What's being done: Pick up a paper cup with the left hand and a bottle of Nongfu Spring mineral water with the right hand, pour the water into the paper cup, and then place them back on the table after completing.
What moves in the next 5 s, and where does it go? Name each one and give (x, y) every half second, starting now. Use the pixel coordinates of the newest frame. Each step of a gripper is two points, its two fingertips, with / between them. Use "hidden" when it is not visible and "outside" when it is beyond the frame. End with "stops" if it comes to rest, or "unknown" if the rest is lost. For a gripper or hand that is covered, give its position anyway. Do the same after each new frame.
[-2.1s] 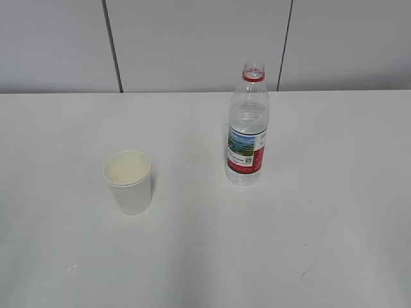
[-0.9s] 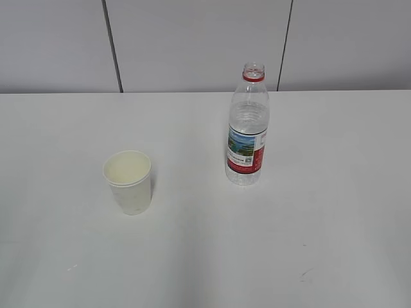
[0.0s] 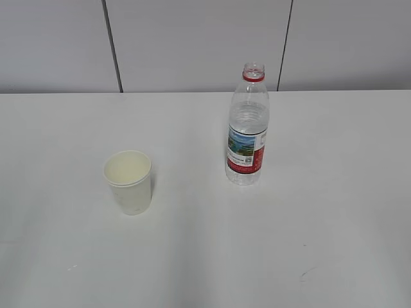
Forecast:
robot's left gripper: outside outside outside outside outside outside outside/(2, 120) (14, 139)/(42, 146) (70, 177)/(92, 188) (84, 204)/(103, 216) (102, 192)/(120, 205)
robot's right gripper: outside outside outside outside outside (397, 114)/outside (343, 140)/(381, 120) (305, 166)/(336, 146) (291, 188)/(317, 166) (288, 181)/(314, 159) (273, 176)/(297, 154)

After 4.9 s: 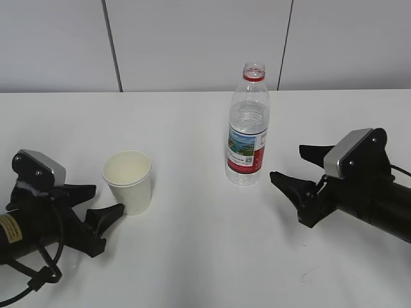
white paper cup: (129, 182) (140, 178) (153, 172) (153, 167) (152, 161) (152, 158) (152, 156) (152, 151) (154, 150) stops
clear water bottle with red label: (247, 128) (247, 128) (247, 128) (247, 128) (247, 128) (247, 128) (247, 126) (246, 127) (246, 124) (233, 109) (221, 95)
robot's left gripper: (100, 196)/(119, 208) (128, 183)/(144, 196) (145, 175)/(162, 188) (146, 175)/(161, 186) (146, 174)/(161, 185) (146, 159)/(161, 170) (146, 159)/(161, 170) (145, 154)/(160, 165) (146, 152)/(161, 164) (148, 154)/(163, 165) (150, 152)/(165, 163)
robot's right gripper: (275, 176)/(299, 153) (270, 168)/(294, 146) (270, 169)/(294, 146) (269, 163)/(293, 143) (258, 159)/(279, 138) (249, 168)/(268, 150) (234, 156)/(253, 135) (233, 149)/(248, 133) (234, 146)/(249, 131) (226, 132)/(237, 116) (216, 110)/(224, 91)

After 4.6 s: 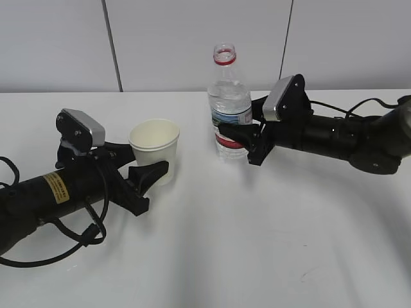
white paper cup: (155, 151) (155, 150) (156, 149) (156, 149) (157, 150) (161, 153) (161, 153) (161, 154) (162, 155) stops
clear water bottle with red label: (230, 105) (219, 92) (208, 79) (200, 68) (199, 66) (199, 67) (198, 62) (197, 60) (197, 57) stops
robot's left gripper: (149, 155)/(164, 166) (150, 152)/(165, 163) (151, 152)/(165, 164) (151, 152)/(165, 164) (151, 153)/(166, 164) (155, 156)/(169, 169) stops
robot's right gripper: (223, 127)/(233, 111) (213, 107)/(219, 87) (201, 95)/(203, 72) (201, 78)/(202, 54) (202, 74)/(201, 50) (203, 74)/(200, 50) (203, 65)/(201, 41) (204, 63)/(200, 40) (204, 59)/(201, 36) stops

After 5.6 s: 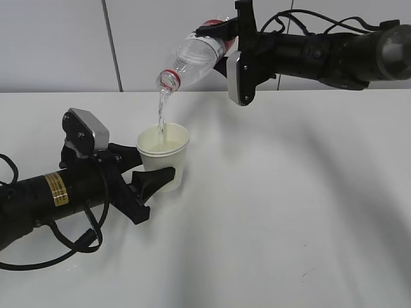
white paper cup: (163, 157) (163, 157) (163, 155) (160, 148) (154, 134) (152, 136) (154, 155) (154, 159) (154, 164) (156, 168) (159, 172)
clear water bottle with red label: (198, 53) (198, 53) (198, 52) (200, 46) (207, 41) (221, 67) (235, 84) (239, 90) (242, 96) (243, 102) (241, 108)
robot's left gripper: (157, 159)/(170, 172) (157, 159)/(170, 171) (157, 159)/(170, 171) (156, 148)/(169, 161) (148, 137)/(163, 149) (145, 135)/(160, 146) (147, 158)/(161, 169) (144, 169)/(159, 179) (147, 170)/(162, 180) (151, 172)/(165, 183) (153, 176)/(172, 192)
robot's right gripper: (205, 56)/(203, 32) (205, 55)/(203, 32) (205, 55)/(203, 32) (202, 56)/(206, 31) (205, 60)/(215, 44) (216, 87)/(225, 77) (228, 104)/(238, 93) (234, 105)/(246, 95) (234, 117)/(245, 108) (234, 118)/(245, 109) (230, 129)/(244, 116)

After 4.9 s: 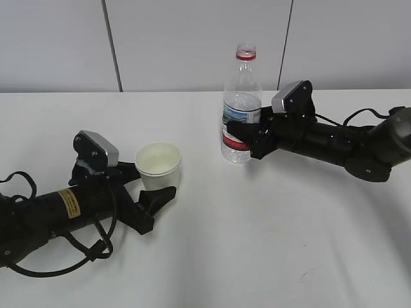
robot's left gripper: (153, 175)/(170, 190) (149, 188)/(169, 205) (120, 192)/(141, 205) (78, 179)/(102, 188) (43, 154)/(71, 158) (27, 120)/(57, 126) (20, 129)/(50, 135) outside/(27, 134) outside outside/(15, 115) outside/(7, 124)
robot's right gripper: (231, 128)/(243, 116) (226, 136)/(243, 118) (256, 135)/(271, 118) (285, 131)/(303, 119) (301, 113)/(324, 107) (326, 98)/(352, 90) (380, 110)/(410, 100) (367, 112)/(398, 107) (374, 98)/(406, 93) (368, 99)/(400, 97) (361, 71)/(392, 72)

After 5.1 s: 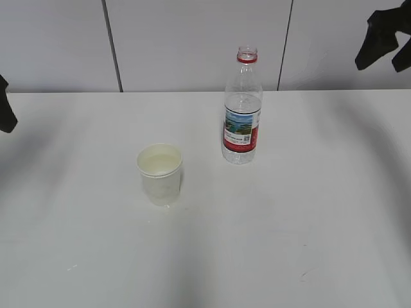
robot's left gripper: outside/(4, 121) outside outside outside stops
robot's right gripper: (364, 66)/(396, 67) (399, 45)/outside outside outside outside outside stops

